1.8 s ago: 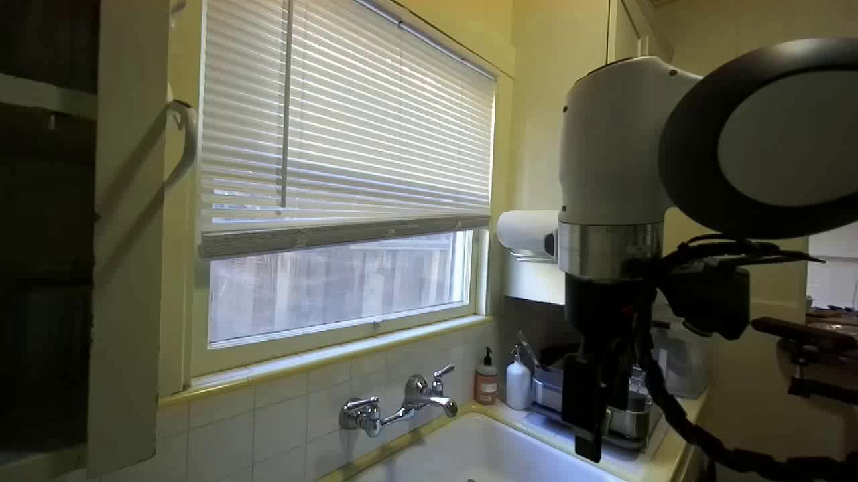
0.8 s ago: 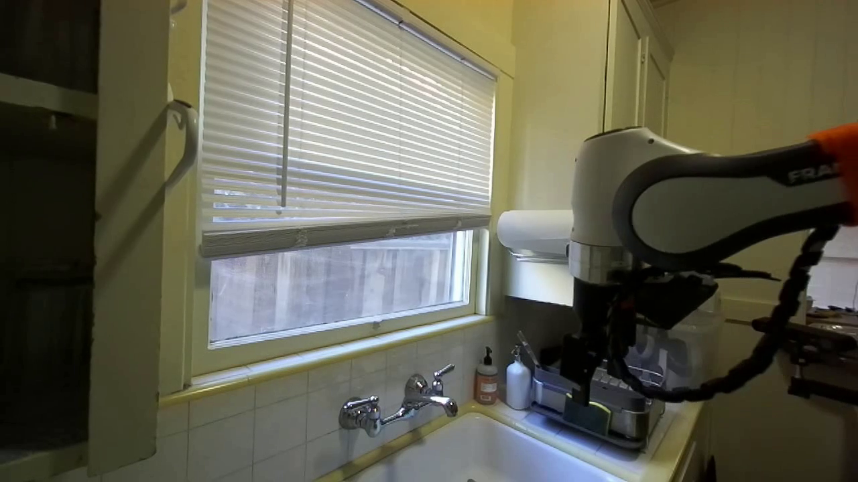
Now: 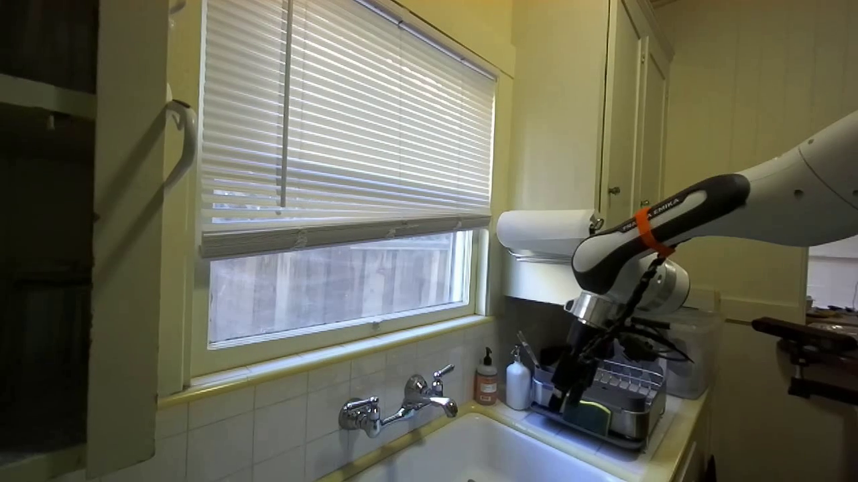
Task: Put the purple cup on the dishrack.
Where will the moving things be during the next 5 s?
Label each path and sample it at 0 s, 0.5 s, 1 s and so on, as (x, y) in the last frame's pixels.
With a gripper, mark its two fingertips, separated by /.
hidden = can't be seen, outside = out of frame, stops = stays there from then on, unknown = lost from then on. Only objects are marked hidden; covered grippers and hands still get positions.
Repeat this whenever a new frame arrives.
gripper: (572, 406)/(557, 410) (567, 403)/(551, 407) (557, 405)/(535, 411) (529, 442)/(504, 452) (524, 463)/(496, 474) (528, 473)/outside outside (531, 481)/outside (530, 481)/outside outside outside

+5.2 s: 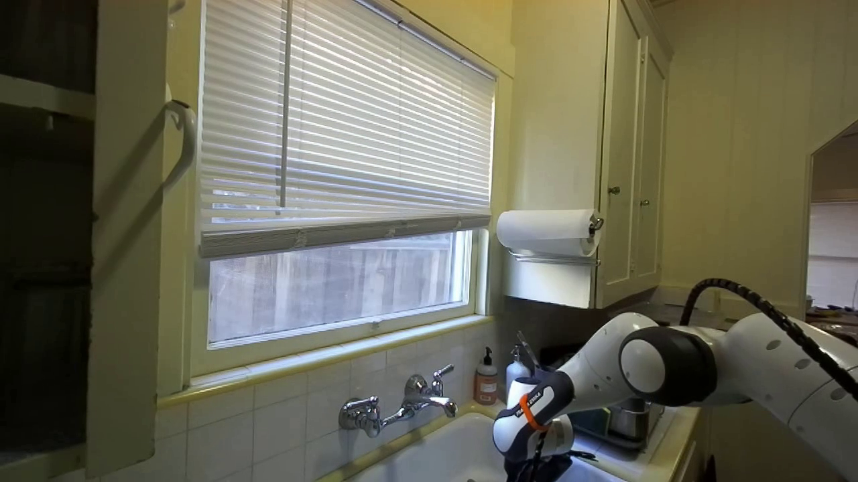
purple cup: hidden hidden (547, 440) (579, 398) (618, 373) (631, 364) (634, 357) (618, 359) hidden hidden hidden
gripper: outside outside (552, 439)/(536, 450) (580, 387)/(560, 393) (639, 365)/(614, 367) (648, 343)/(621, 338) (666, 358)/(639, 348) (629, 364)/(606, 351) (621, 392)/(600, 378) (625, 382)/(599, 364) (638, 360)/(606, 345)

